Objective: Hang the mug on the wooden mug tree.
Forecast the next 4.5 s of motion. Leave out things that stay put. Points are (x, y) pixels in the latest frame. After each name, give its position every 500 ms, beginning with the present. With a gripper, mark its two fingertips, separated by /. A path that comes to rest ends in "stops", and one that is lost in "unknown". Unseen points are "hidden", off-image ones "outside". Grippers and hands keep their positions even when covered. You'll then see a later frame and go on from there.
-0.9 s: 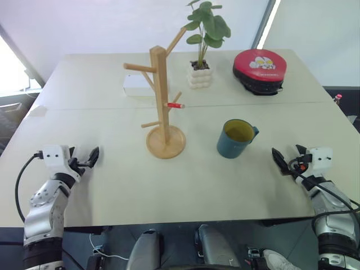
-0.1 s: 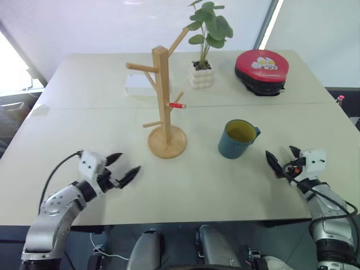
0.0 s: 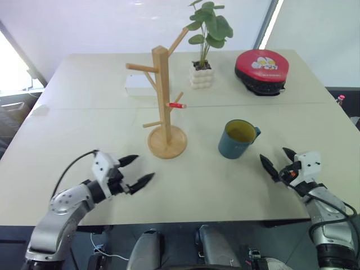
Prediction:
blue mug with yellow interior: (237, 139) (237, 139) (236, 139) (234, 138) (233, 144) (213, 149) (195, 130) (183, 129) (175, 128) (170, 129)
left gripper: (139, 156)/(155, 173) (168, 154)/(181, 178) (169, 156)/(182, 179) (168, 155)/(181, 178) (166, 152)/(180, 175) (164, 148)/(178, 170) (148, 135)/(164, 157) (141, 127)/(156, 148) (138, 125)/(154, 146) (138, 124)/(154, 145)
right gripper: (260, 154)/(282, 147) (254, 143)/(276, 135) (248, 139)/(269, 128) (243, 138)/(261, 125) (245, 136)/(250, 131) (220, 129)/(222, 126) (200, 103)/(201, 100) (186, 102)/(187, 99) (177, 101)/(179, 98) (174, 107)/(180, 87)

